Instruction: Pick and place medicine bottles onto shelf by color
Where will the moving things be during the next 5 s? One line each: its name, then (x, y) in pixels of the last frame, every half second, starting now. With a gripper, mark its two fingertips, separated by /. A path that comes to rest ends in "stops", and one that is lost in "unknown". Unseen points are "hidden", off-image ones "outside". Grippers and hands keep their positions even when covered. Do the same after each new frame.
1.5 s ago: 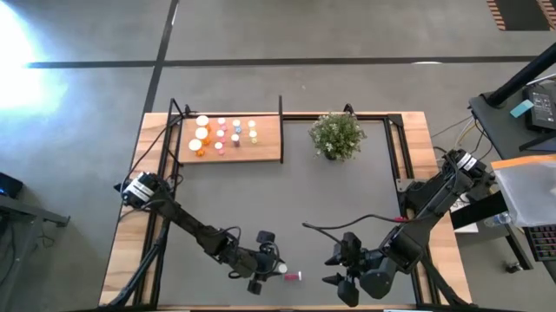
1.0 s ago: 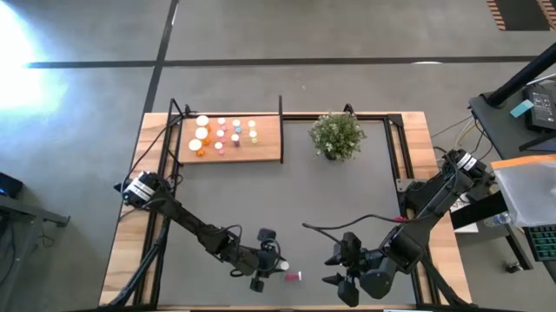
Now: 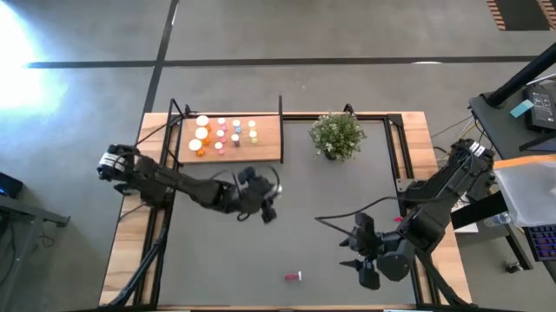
yellow-green medicine bottle: (276, 192) (265, 171) (255, 150) stops
robot's left gripper: (277, 187)/(280, 193) (258, 154)/(263, 158) (250, 145)/(256, 149) stops
robot's right gripper: (340, 265)/(340, 249) (340, 231)/(341, 215) (333, 215)/(337, 200) stops

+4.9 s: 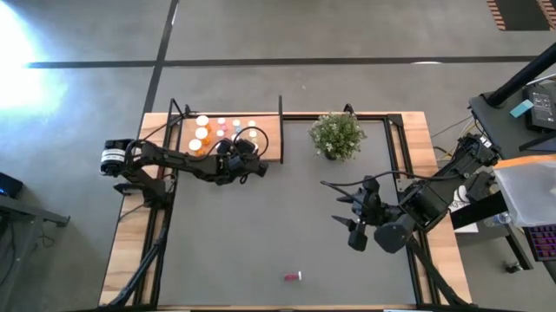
robot's left gripper: (252, 145)/(257, 149) (249, 145)/(254, 148) (249, 145)/(254, 148) (253, 144)/(258, 148) (252, 146)/(258, 149) (254, 146)/(259, 149) (254, 146)/(259, 150) (251, 146)/(257, 149) (252, 142)/(260, 147) (257, 135)/(265, 142) (283, 166)/(287, 177)

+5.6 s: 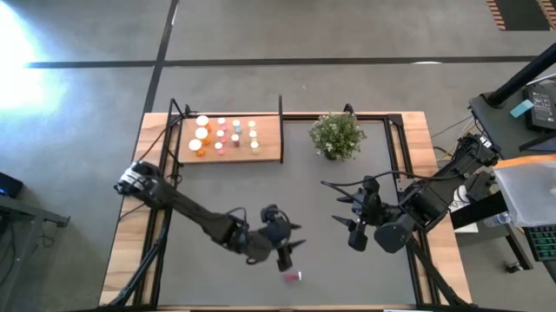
magenta medicine bottle: (292, 276) (292, 276) (292, 276) (292, 276) (292, 276) (294, 273) (297, 269) (307, 233) (304, 189) (294, 160) (288, 145)
robot's left gripper: (301, 226)/(305, 238) (297, 265)/(298, 278) (291, 276)/(291, 289) (288, 269)/(289, 280) (288, 270)/(289, 278) (289, 270)/(289, 276) (292, 267)/(293, 273) (304, 231)/(306, 237) (299, 190)/(303, 194) (289, 161)/(294, 166) (284, 144)/(289, 150)
robot's right gripper: (334, 216)/(338, 200) (334, 216)/(338, 201) (334, 216)/(338, 201) (334, 216)/(337, 201) (334, 216)/(337, 201) (334, 216)/(337, 201) (334, 216)/(337, 201) (333, 215)/(337, 200) (323, 197)/(330, 184) (312, 176)/(320, 163) (317, 164)/(321, 146)

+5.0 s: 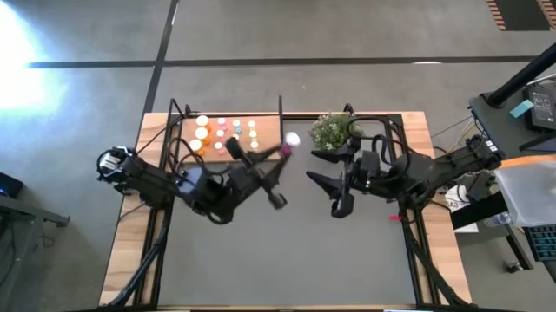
magenta medicine bottle: (288, 145) (303, 179) (308, 185) (308, 183) (307, 182) (317, 180) (323, 188) (315, 201) stops
robot's left gripper: (284, 144)/(289, 150) (301, 175)/(303, 183) (305, 182)/(307, 190) (305, 181)/(307, 189) (305, 179)/(308, 190) (306, 177)/(310, 188) (304, 179)/(310, 193) (308, 190)/(313, 203) (308, 190)/(313, 205) (310, 198)/(312, 205) (311, 199)/(312, 205)
robot's right gripper: (317, 164)/(321, 146) (318, 177)/(317, 158) (316, 184)/(313, 164) (315, 182)/(313, 167) (314, 179)/(313, 170) (322, 177)/(321, 169) (327, 191)/(328, 186) (316, 206)/(317, 200) (312, 206)/(312, 200) stops

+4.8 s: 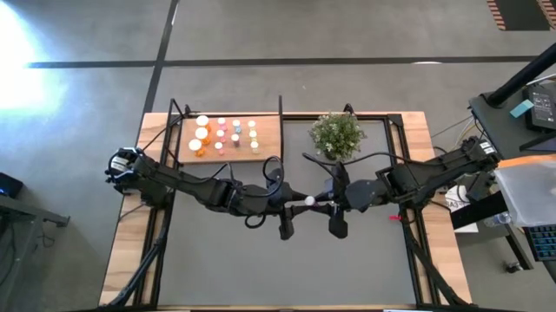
magenta medicine bottle: (313, 203) (313, 204) (278, 182) (247, 163) (234, 159) (237, 154) stops
robot's left gripper: (311, 199)/(312, 205) (311, 199)/(312, 205) (289, 175)/(292, 181) (240, 159)/(244, 162) (231, 153)/(235, 155) (236, 151)/(241, 153) (235, 149)/(240, 151) (236, 150)/(240, 152) (235, 149)/(244, 152) (236, 146)/(244, 151) (238, 143)/(246, 147)
robot's right gripper: (312, 206)/(312, 200) (318, 211)/(318, 198) (341, 198)/(344, 182) (347, 181)/(353, 165) stops

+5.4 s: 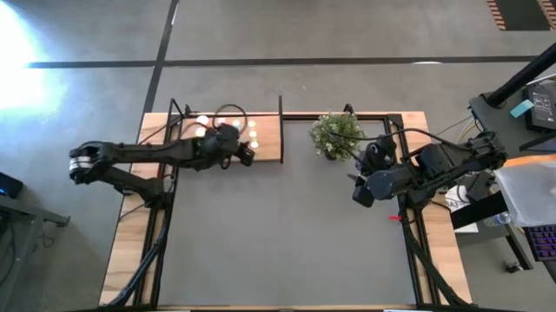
robot's left gripper: (240, 138)/(248, 142) (219, 126)/(225, 131) (225, 132)/(230, 140) (224, 130)/(229, 139) (224, 132)/(229, 140) (227, 133)/(231, 142) (236, 147)/(241, 155) (224, 150)/(228, 157) (221, 155)/(226, 162) (217, 155)/(221, 162) (216, 155)/(220, 162)

